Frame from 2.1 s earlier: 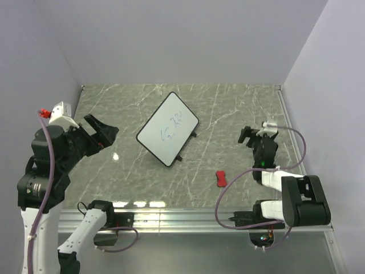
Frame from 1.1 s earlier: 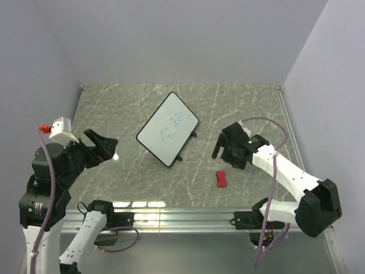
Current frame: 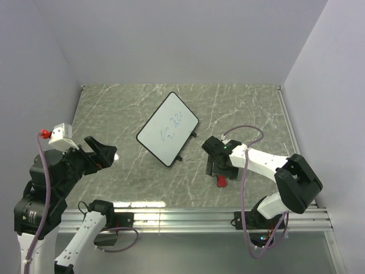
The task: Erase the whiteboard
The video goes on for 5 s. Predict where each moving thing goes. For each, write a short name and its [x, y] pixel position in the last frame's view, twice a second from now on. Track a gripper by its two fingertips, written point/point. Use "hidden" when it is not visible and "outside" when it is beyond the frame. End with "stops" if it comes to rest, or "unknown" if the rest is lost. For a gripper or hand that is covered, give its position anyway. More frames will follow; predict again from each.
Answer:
red bone-shaped eraser: [221, 179] [221, 178] [215, 169] [194, 136] [181, 131] [173, 126] [166, 123] [164, 125] [166, 133] [167, 136] [161, 133]
robot's left gripper: [95, 153]/[115, 146] [95, 153]/[114, 147] [94, 151]/[114, 145] [124, 126]/[139, 122] [135, 114]/[146, 110] [143, 117]/[152, 114] [148, 119]/[152, 118] stops
robot's right gripper: [213, 175]/[230, 178] [216, 177]/[227, 179] [216, 177]/[222, 178] [188, 134]/[193, 135] [173, 131]/[178, 132] [167, 124]/[172, 126] [161, 123]/[166, 125] [157, 124]/[162, 127] [167, 139]/[171, 142] [159, 128]/[163, 131] [160, 137]/[164, 139]

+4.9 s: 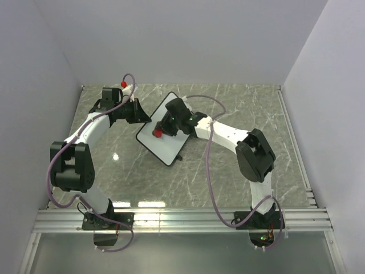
red bone-shaped eraser: [160, 130] [166, 144] [182, 116] [178, 120] [160, 143] [172, 120] [179, 109] [174, 112] [179, 115] [183, 117] [172, 129]
robot's right gripper: [157, 129]/[161, 132] [162, 143]/[166, 146] [177, 117]/[181, 120] [178, 114]/[182, 117] [154, 147]/[158, 149] [171, 116]/[175, 119] [178, 105]/[181, 109] [159, 117]/[162, 121] [175, 111]/[178, 114] [186, 116]/[189, 119] [168, 131]/[171, 134]

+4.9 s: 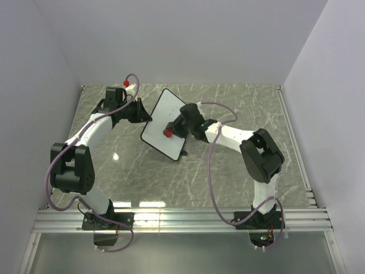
red bone-shaped eraser: [171, 130] [178, 128] [180, 105] [176, 108] [167, 108] [179, 106] [182, 102] [179, 105] [173, 109] [168, 113] [174, 101]
robot's right gripper: [168, 128]/[171, 131] [175, 127]/[179, 131] [177, 104]/[180, 107] [175, 104]/[178, 108] [163, 107]/[166, 110] [176, 104]/[178, 108] [180, 101]/[182, 104] [176, 105]/[179, 108] [170, 108]/[172, 111] [165, 113]/[168, 116] [173, 99]/[175, 103]

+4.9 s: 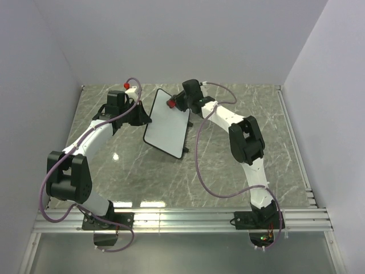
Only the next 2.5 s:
red bone-shaped eraser: [174, 101] [176, 102] [194, 136] [212, 152] stops
robot's left gripper: [151, 121]/[151, 121] [151, 121]/[151, 121] [153, 128]/[158, 128] [152, 128]/[159, 128] [144, 120]/[151, 120] [129, 129]/[137, 128]
robot's right gripper: [171, 100]/[174, 104] [174, 101]/[176, 105] [192, 134]/[196, 138] [205, 141]/[219, 152] [206, 129]/[221, 139] [218, 142]/[228, 147]

